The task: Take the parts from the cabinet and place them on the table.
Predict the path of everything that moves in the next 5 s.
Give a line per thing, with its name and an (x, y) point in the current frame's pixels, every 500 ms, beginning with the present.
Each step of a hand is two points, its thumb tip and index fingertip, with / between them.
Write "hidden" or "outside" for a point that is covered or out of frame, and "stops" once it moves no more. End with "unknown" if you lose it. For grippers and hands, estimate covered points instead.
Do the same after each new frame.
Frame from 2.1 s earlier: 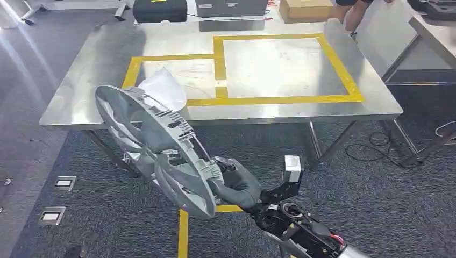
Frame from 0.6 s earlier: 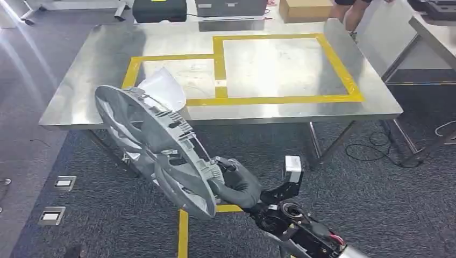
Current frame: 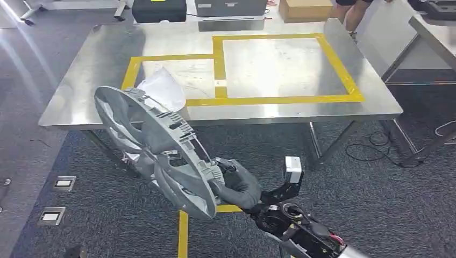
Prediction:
gray plastic hubcap: (158, 151) (159, 152) (163, 152) (156, 153) (161, 151) (166, 146) (172, 137) (185, 127) (201, 117) (231, 85) (259, 79)
right robot hand: (210, 182)/(214, 160) (210, 182)/(214, 161) (215, 183)/(220, 162) (210, 182)/(214, 161) (214, 180)/(218, 159) (217, 176)/(221, 155) (220, 169)/(225, 148) (230, 161)/(235, 141) (246, 154)/(252, 135) (243, 127)/(254, 111) (243, 113)/(253, 95)

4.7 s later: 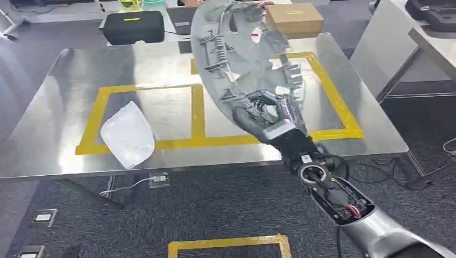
gray plastic hubcap: (247, 66) (270, 90) (299, 115) (296, 120) (296, 120) (295, 121) (292, 124) (242, 121) (213, 121) (161, 128) (122, 140)
right robot hand: (236, 111)/(249, 96) (249, 117)/(257, 100) (261, 133)/(267, 122) (253, 139)/(257, 124) (244, 135)/(247, 105) (240, 128)/(261, 77) (322, 151)/(315, 74) (340, 164)/(302, 93) (355, 172)/(311, 101) (348, 167)/(306, 99) (350, 167)/(310, 99)

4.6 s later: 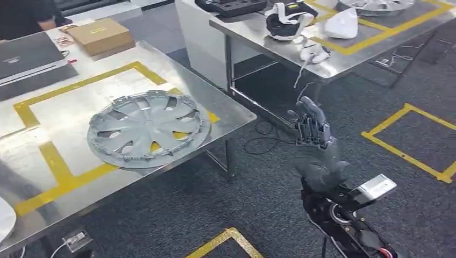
gray plastic hubcap: (149, 130) (115, 143) (81, 155) (47, 168) (9, 200) (0, 226) hidden hidden hidden hidden hidden
right robot hand: (346, 165)/(304, 98) (351, 168)/(312, 99) (357, 170)/(320, 101) (363, 172)/(328, 103) (348, 168)/(314, 102) (349, 169)/(314, 103) (345, 168)/(310, 101) (353, 171)/(317, 103) (343, 167)/(309, 101) (343, 165)/(309, 100) (347, 165)/(313, 100)

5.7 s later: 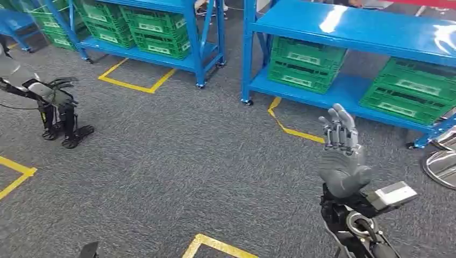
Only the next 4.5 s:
right robot hand: (368, 171)/(336, 105) (342, 174)/(326, 133) outside outside outside outside outside outside outside outside

